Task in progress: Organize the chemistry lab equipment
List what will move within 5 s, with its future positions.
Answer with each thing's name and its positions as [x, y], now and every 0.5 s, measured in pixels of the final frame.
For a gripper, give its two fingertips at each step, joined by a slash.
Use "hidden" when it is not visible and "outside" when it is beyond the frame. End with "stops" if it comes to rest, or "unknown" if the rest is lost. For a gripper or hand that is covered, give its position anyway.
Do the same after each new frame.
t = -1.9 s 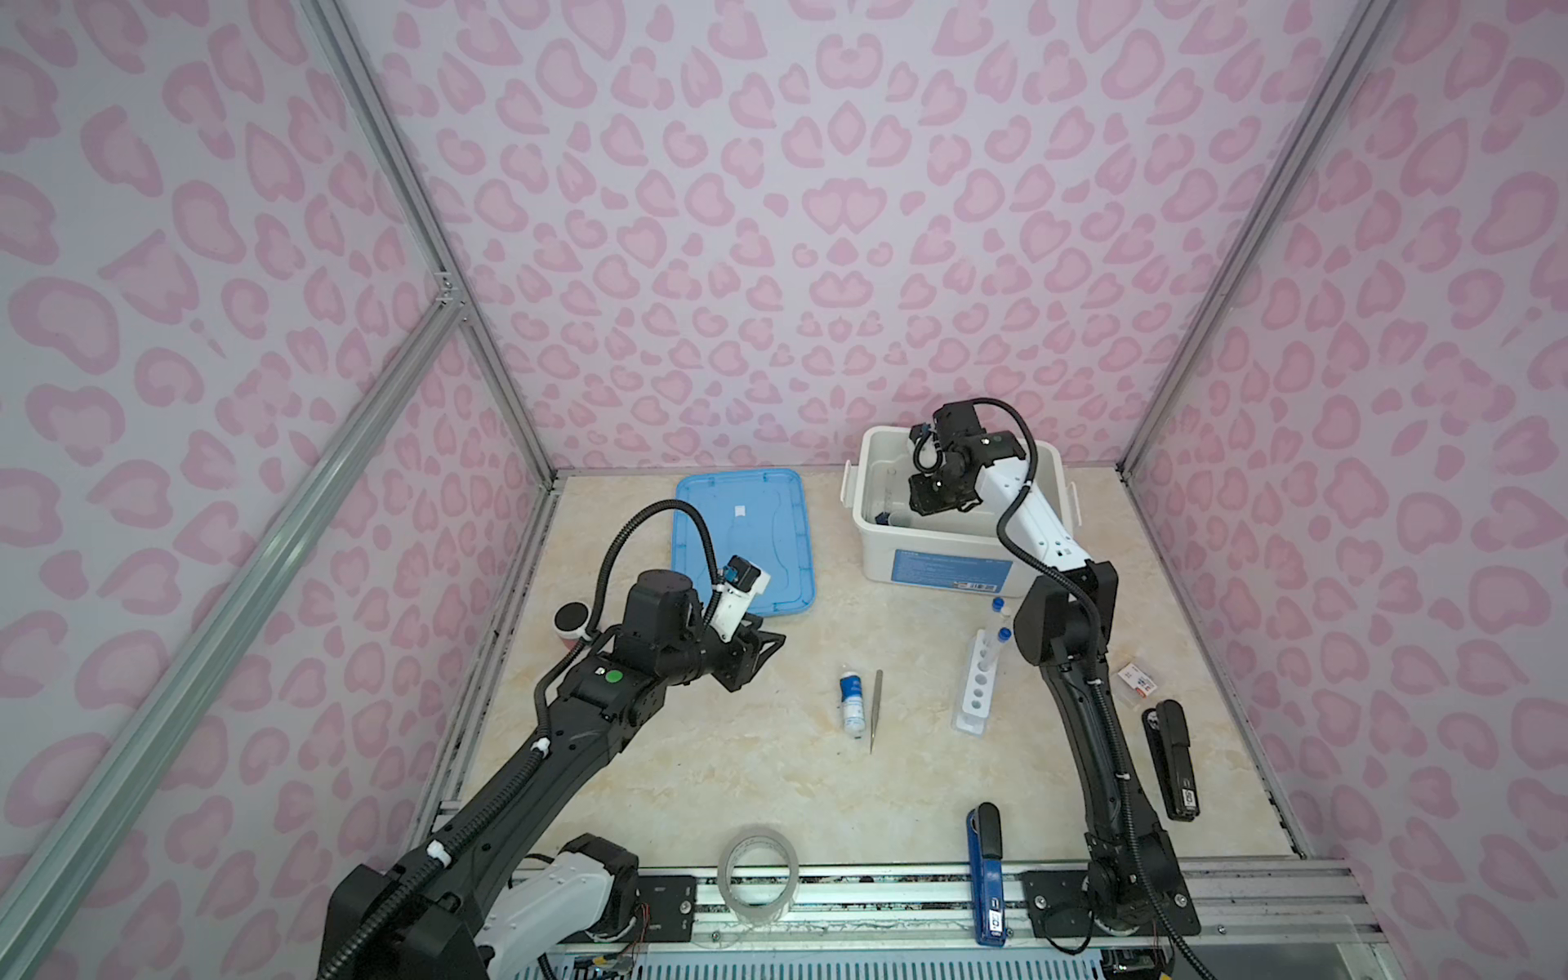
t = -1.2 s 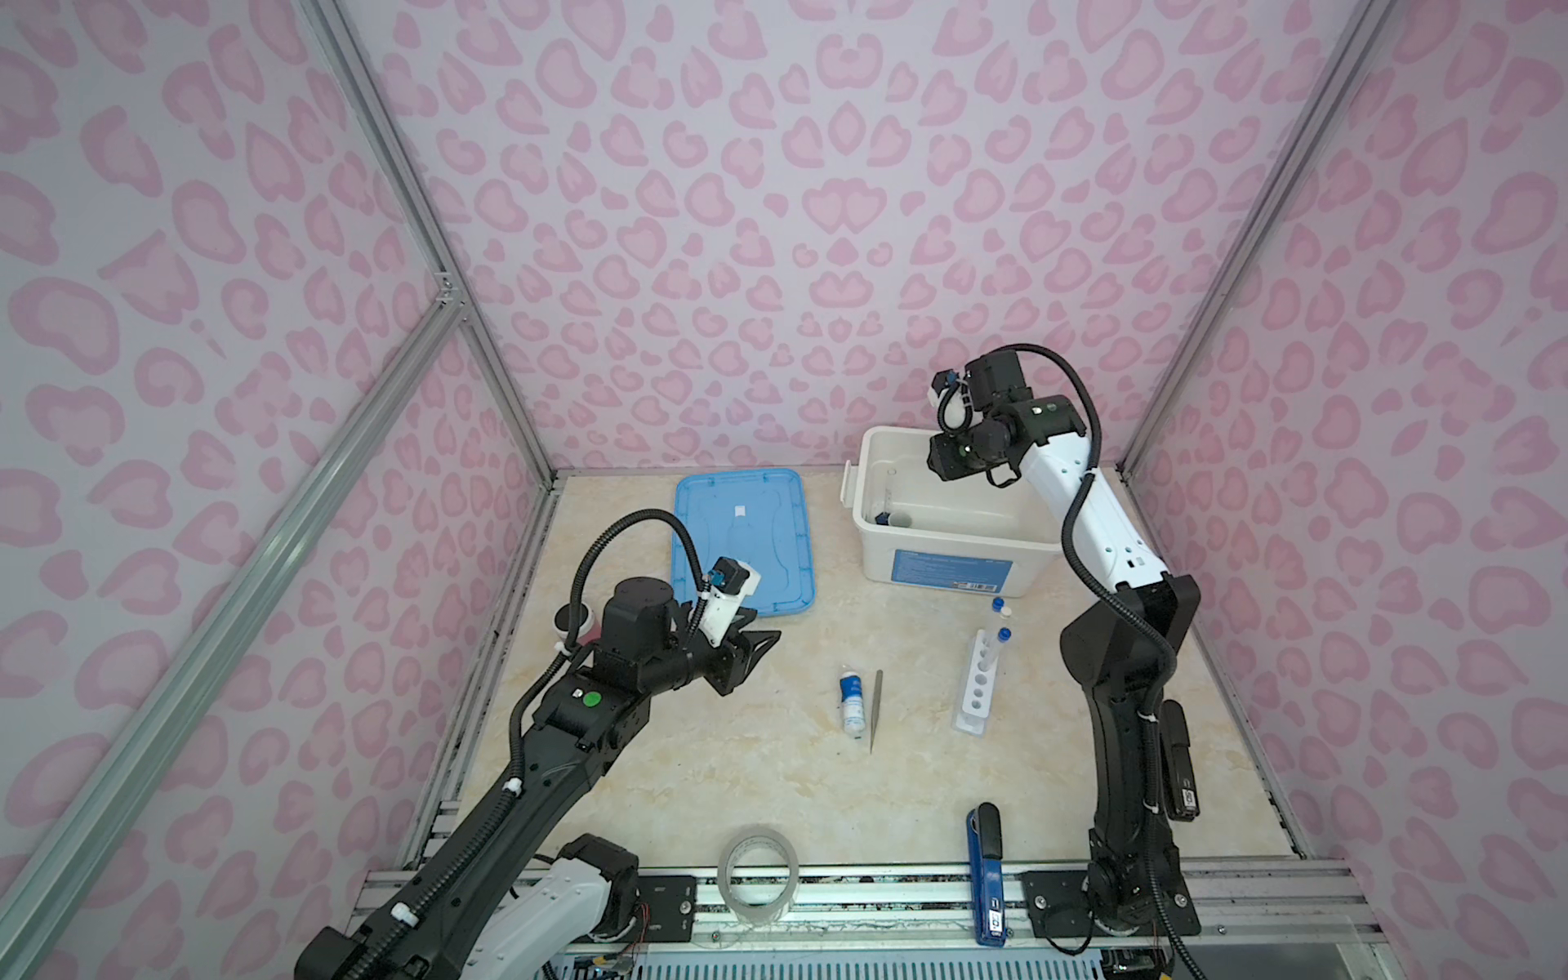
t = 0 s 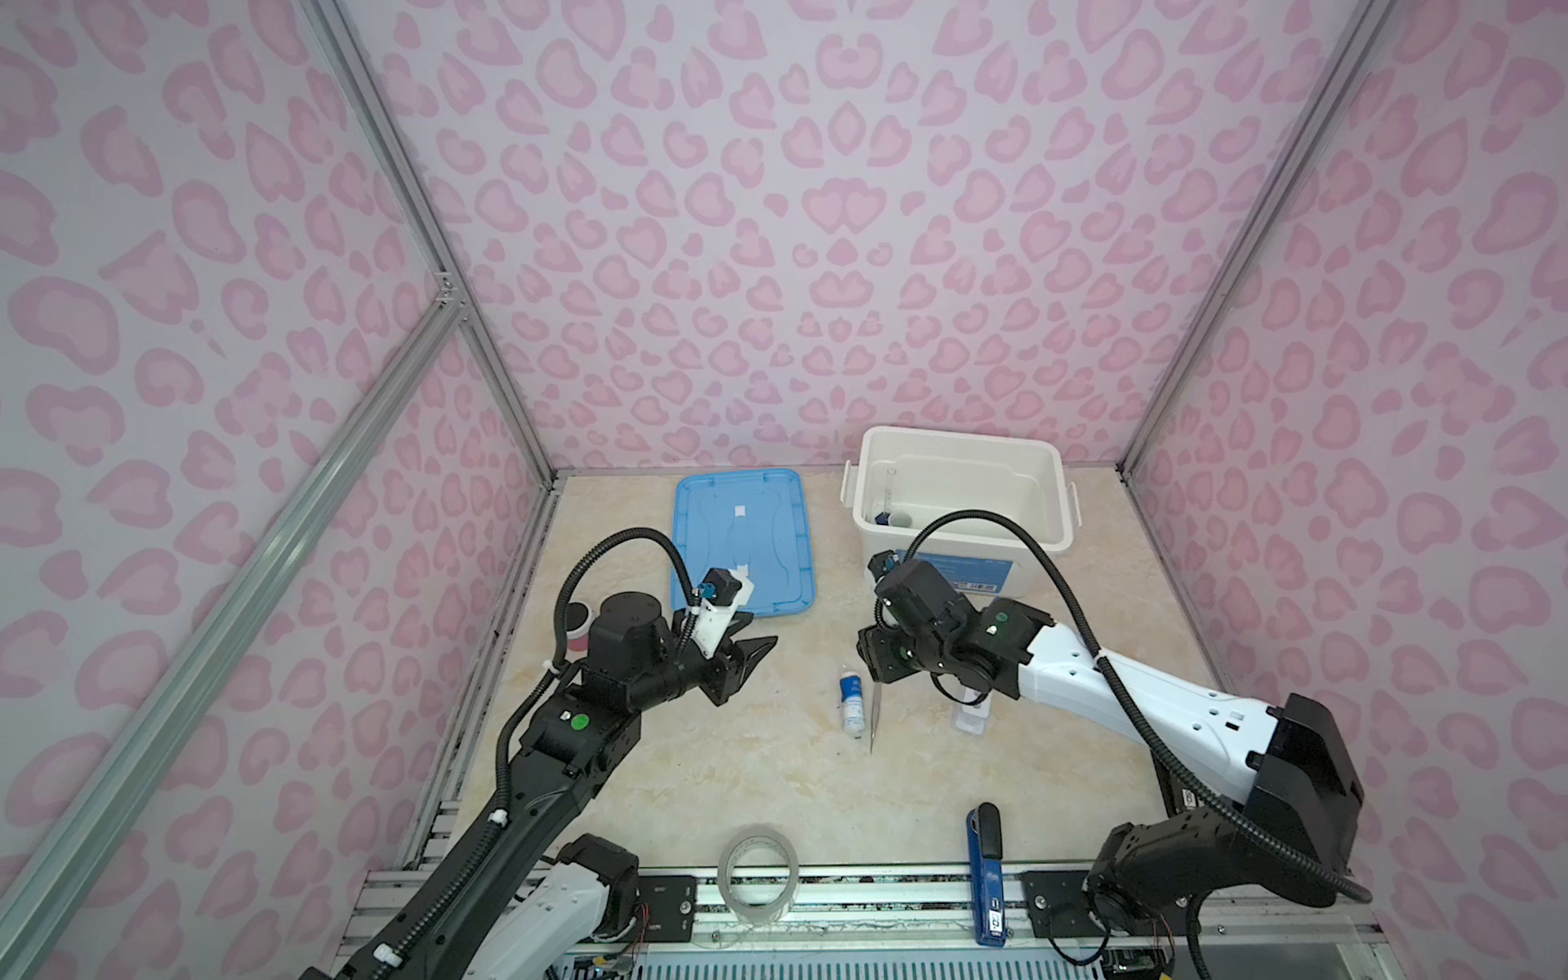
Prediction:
small white bottle with blue cap: [853, 706] [853, 706] [853, 706] [853, 706] [853, 706] [853, 706] [855, 688] [862, 644] [885, 581] [917, 519] [943, 493]
robot's right gripper: [860, 648]/[896, 635] [829, 692]/[869, 679] [830, 694]/[871, 684] [835, 701]/[867, 694] [838, 702]/[861, 697] [841, 701]/[857, 698] [842, 682]/[856, 679] [846, 637]/[861, 634] [869, 566]/[885, 564] [902, 501]/[919, 499] [937, 475]/[954, 475]

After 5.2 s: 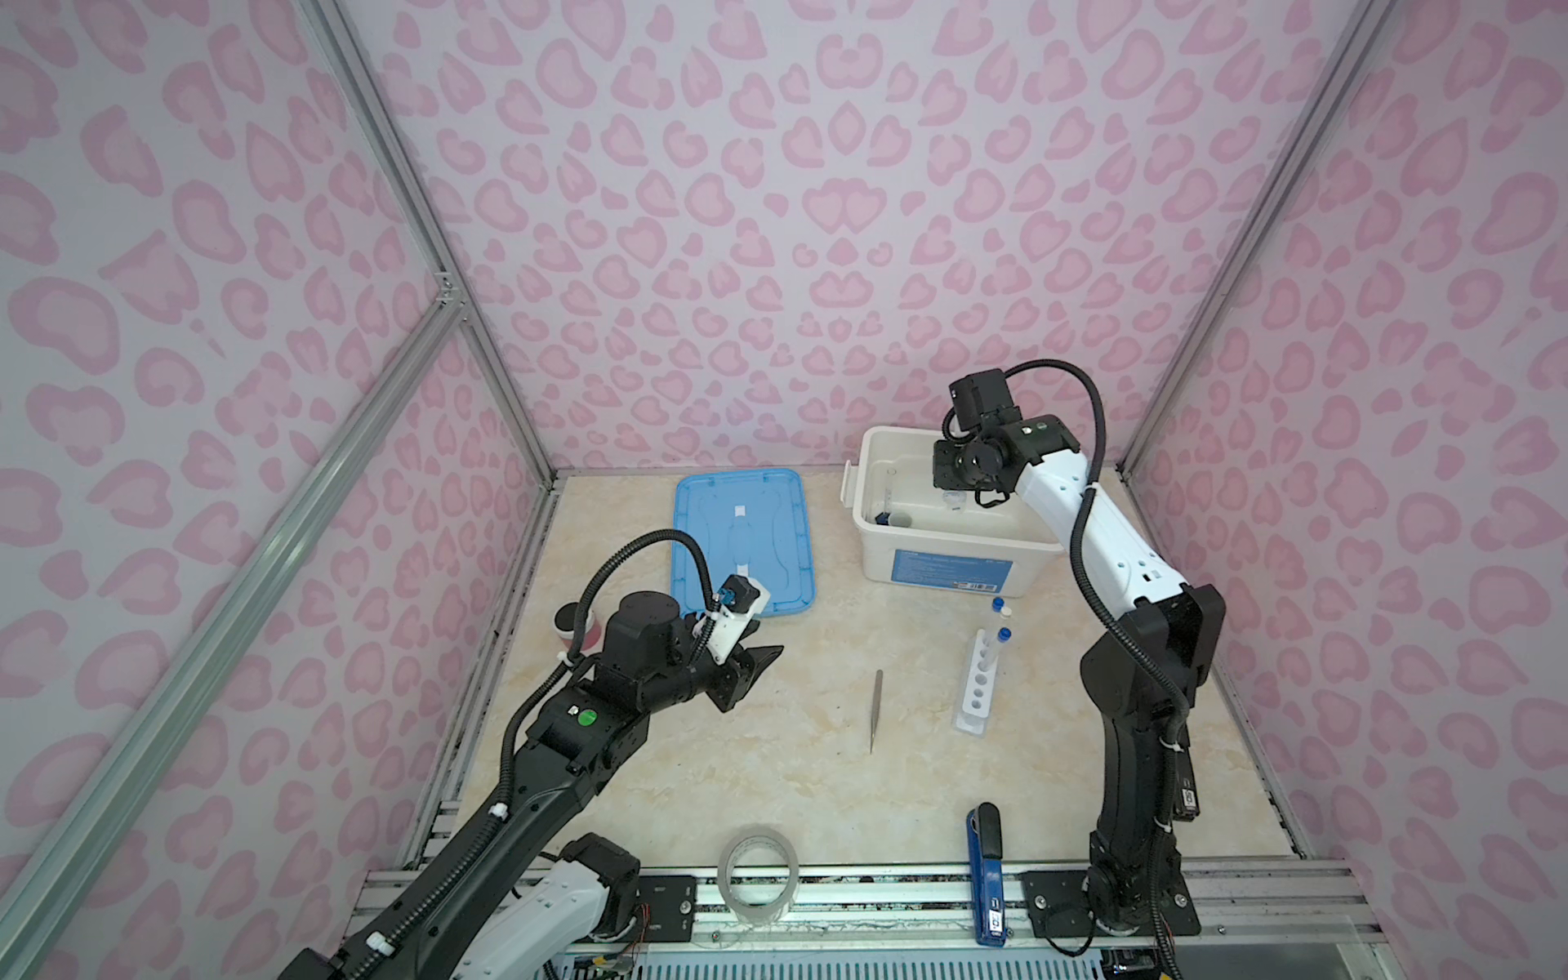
small white bottle with blue cap: [953, 483] [942, 493] [936, 509] [933, 517] hidden hidden hidden hidden [931, 532] [931, 532] hidden
robot's right gripper: [942, 471]/[960, 471] [931, 485]/[948, 486] [929, 505]/[945, 506] [928, 515]/[943, 516] [926, 527]/[941, 528] [924, 533]/[939, 535] [922, 537]/[939, 539] [919, 534]/[941, 536] [921, 514]/[947, 516] [933, 482]/[962, 484] [943, 505]/[976, 504]

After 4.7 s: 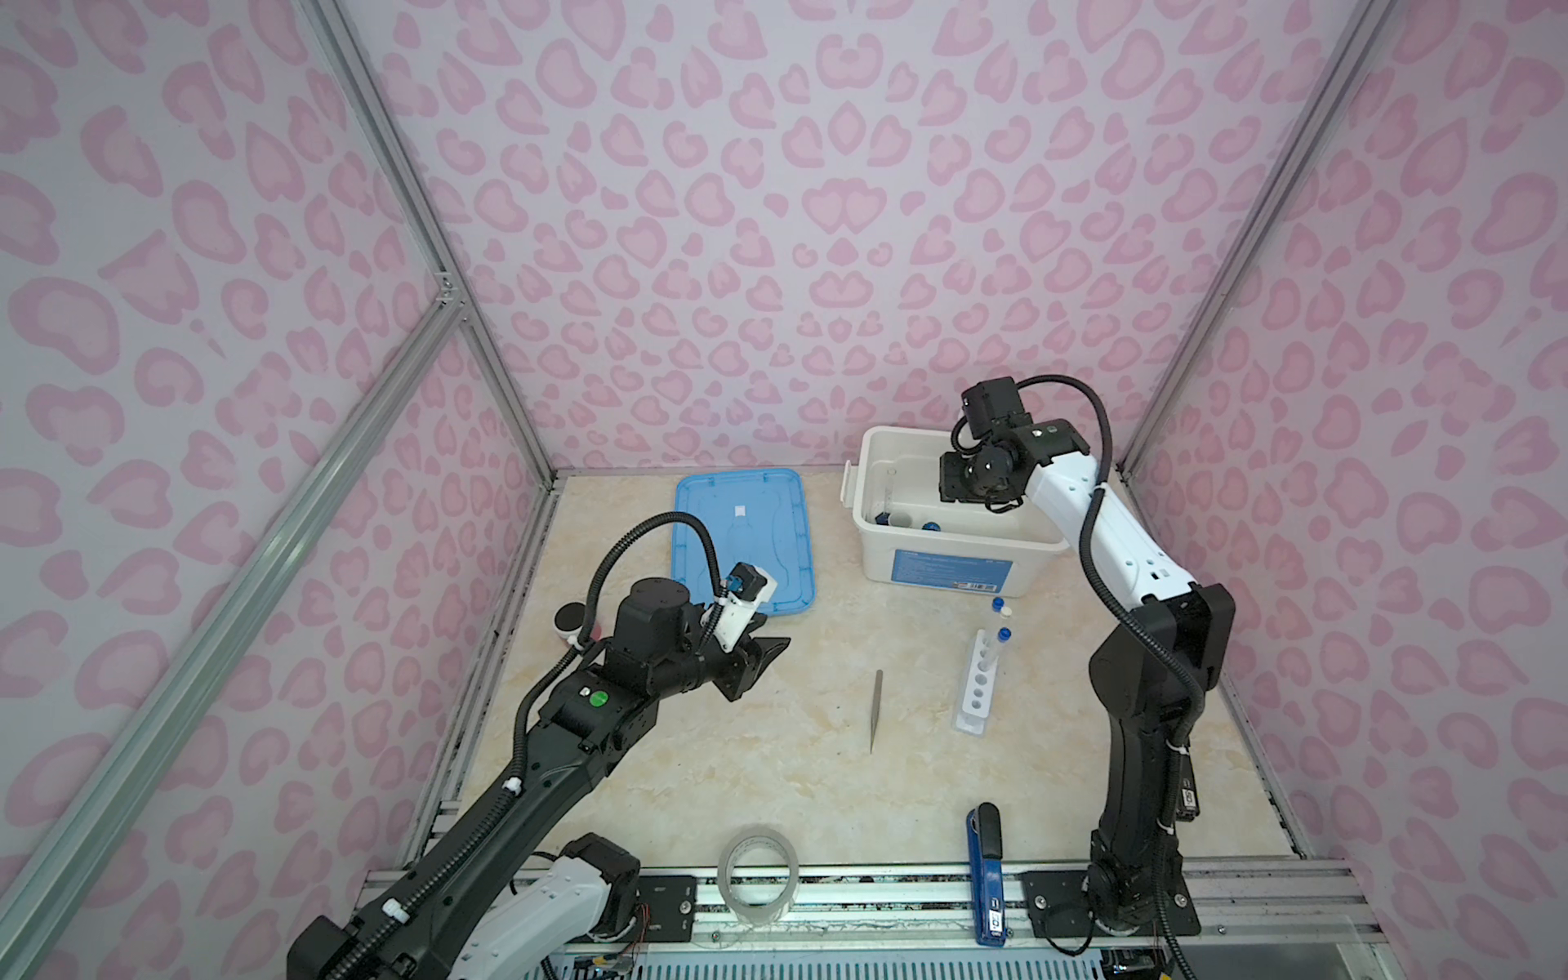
robot's right gripper: [941, 487]/[972, 488] [931, 552]/[964, 548] [879, 650]/[912, 646] [862, 706]/[896, 705] [856, 717]/[884, 718] [858, 720]/[884, 721] [865, 719]/[885, 720] [874, 718]/[885, 718] stops

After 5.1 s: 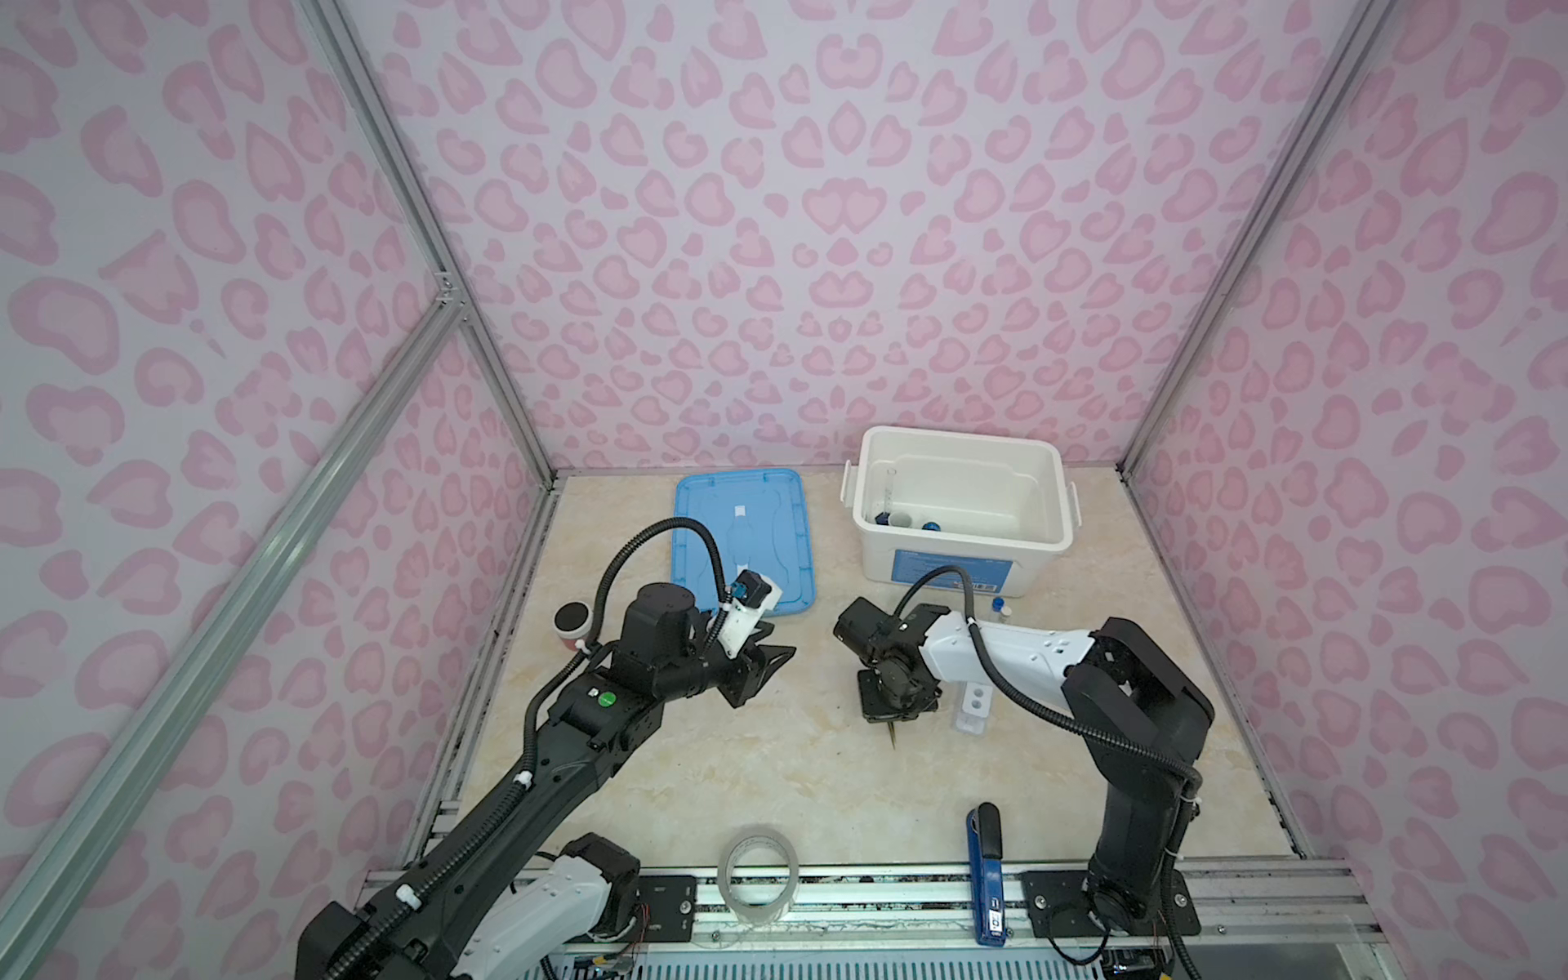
metal tweezers: [889, 706] [893, 678] [899, 642] [929, 571] [973, 524] [988, 509] [995, 502] [972, 522] stops
robot's left gripper: [773, 629]/[793, 651] [773, 629]/[793, 650] [773, 628]/[793, 650] [773, 623]/[793, 645] [773, 620]/[793, 642] [774, 612]/[794, 633] [771, 611]/[792, 633] [767, 612]/[788, 633] [761, 612]/[783, 632] [730, 595]/[754, 605] [660, 576]/[687, 574]
robot's right gripper: [886, 712]/[892, 712] [888, 688]/[894, 687] [893, 642]/[899, 641] [919, 569]/[926, 568] [963, 522]/[970, 522] [994, 500]/[1001, 500] [988, 491]/[996, 492] [989, 489]/[997, 489] [998, 494]/[1006, 494] stops

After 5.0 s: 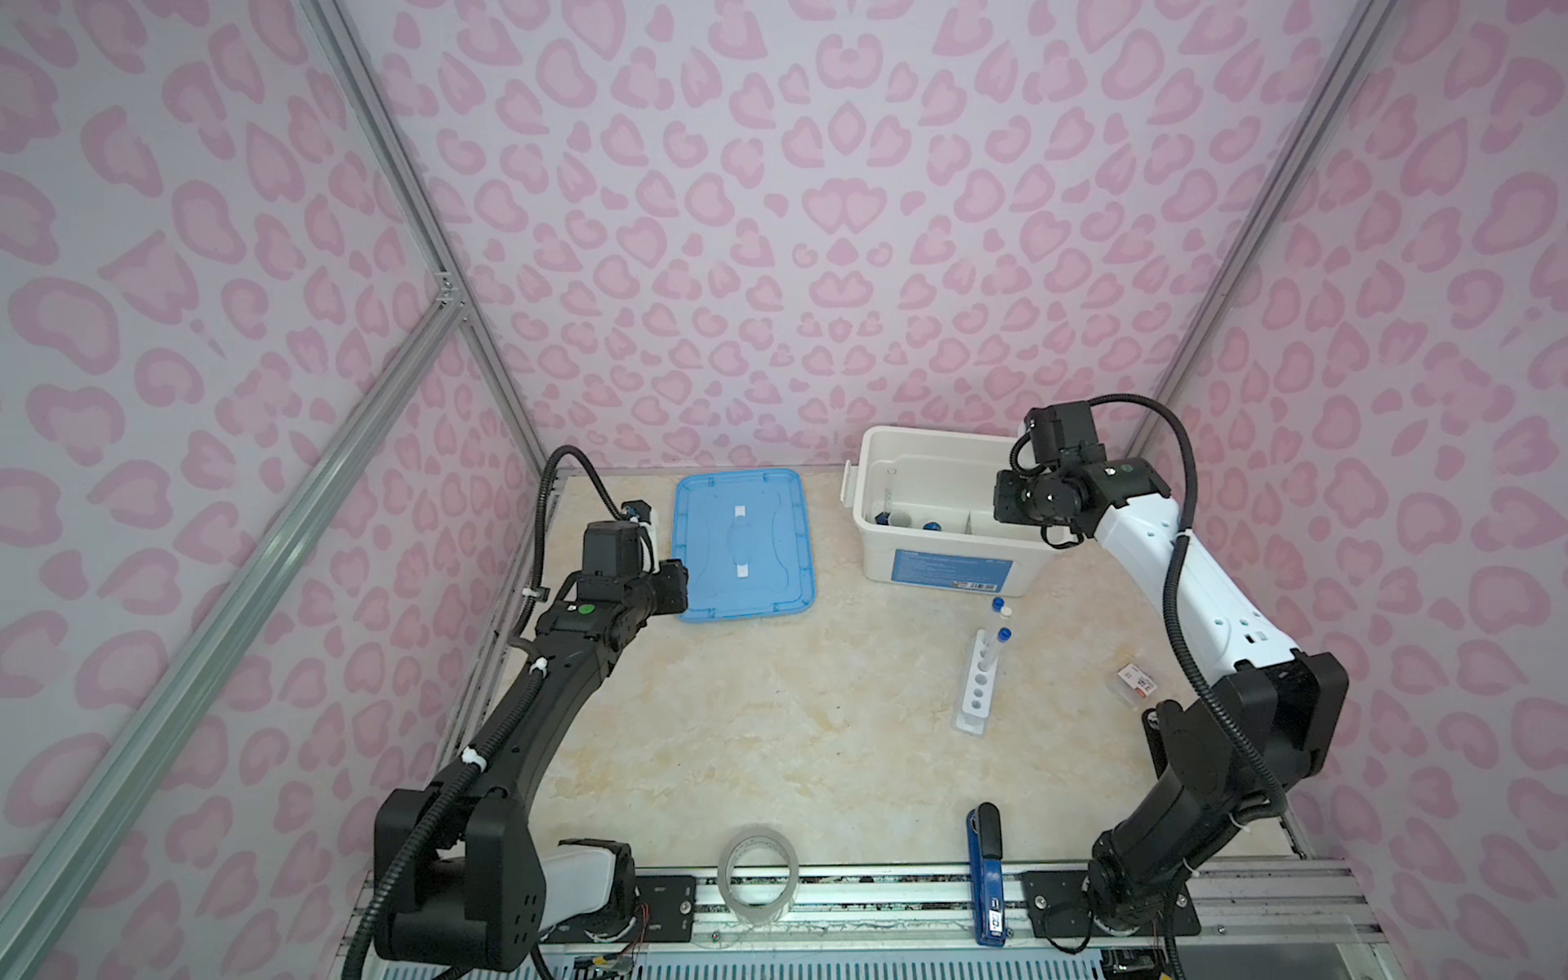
blue plastic lid: [742, 541] [742, 541] [742, 541] [742, 541] [742, 541] [742, 541] [742, 541] [742, 537] [730, 514] [725, 485] [755, 473]
robot's left gripper: [660, 576]/[687, 573] [649, 577]/[670, 573] [659, 589]/[679, 585] [661, 592]/[678, 588] [663, 592]/[677, 589] [670, 594]/[680, 592] [673, 595]/[676, 594] [671, 584]/[673, 584] [658, 558]/[660, 558] [646, 535]/[648, 535] [657, 532]/[658, 531]
robot's right gripper: [1002, 501]/[1013, 502] [982, 520]/[994, 520] [979, 523]/[991, 523] [980, 536]/[991, 536] [984, 539]/[996, 539] [990, 539]/[1001, 539] [992, 538]/[1003, 539] [988, 539]/[999, 540] [974, 533]/[986, 534] [955, 534]/[973, 535] [918, 514]/[941, 512]

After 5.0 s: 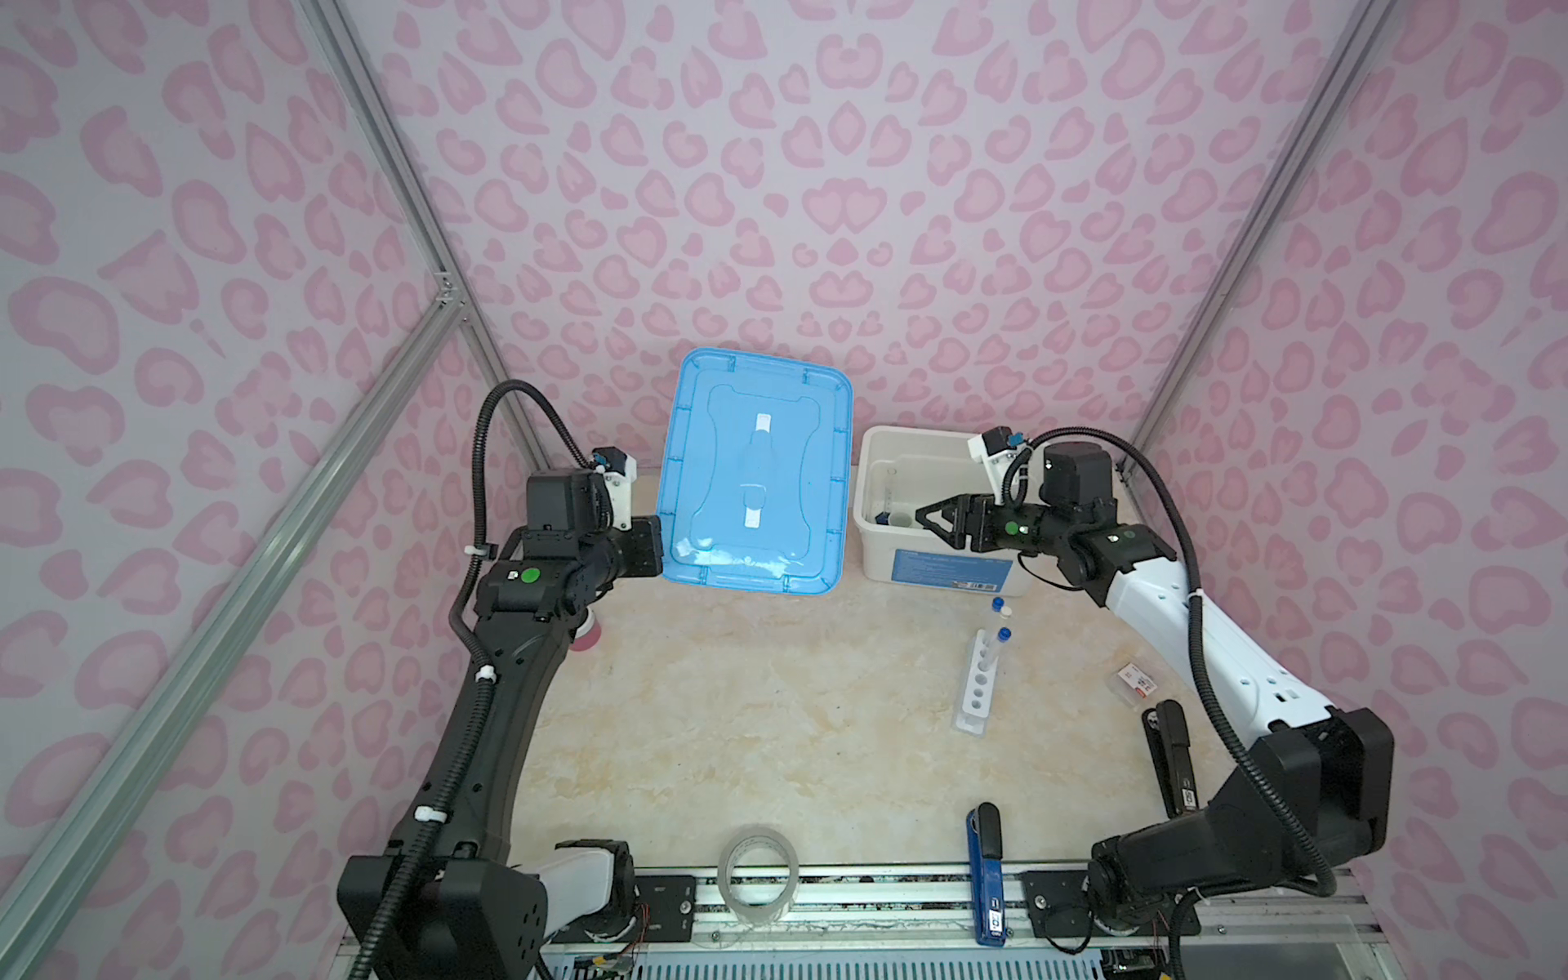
blue plastic lid: [755, 473] [785, 477] [799, 485] [801, 485] [801, 479] [817, 457] [836, 431] [847, 422] [858, 460] [843, 459] [842, 448]
robot's left gripper: [656, 532]/[658, 531] [675, 533]/[677, 533] [685, 541]/[687, 542] [689, 541]/[691, 541] [687, 532]/[689, 533] [674, 526]/[702, 528] [672, 467]/[700, 465] [704, 414]/[729, 402] [726, 409]/[747, 390] [741, 415]/[758, 396] [751, 403]/[756, 397]
robot's right gripper: [918, 514]/[941, 512] [884, 506]/[898, 498] [859, 508]/[869, 498] [851, 507]/[856, 501] [853, 505]/[856, 504] [864, 489]/[869, 488] [914, 473]/[924, 468] [907, 483]/[916, 475] [885, 486]/[892, 479] [870, 498]/[876, 491] [865, 507]/[874, 493]

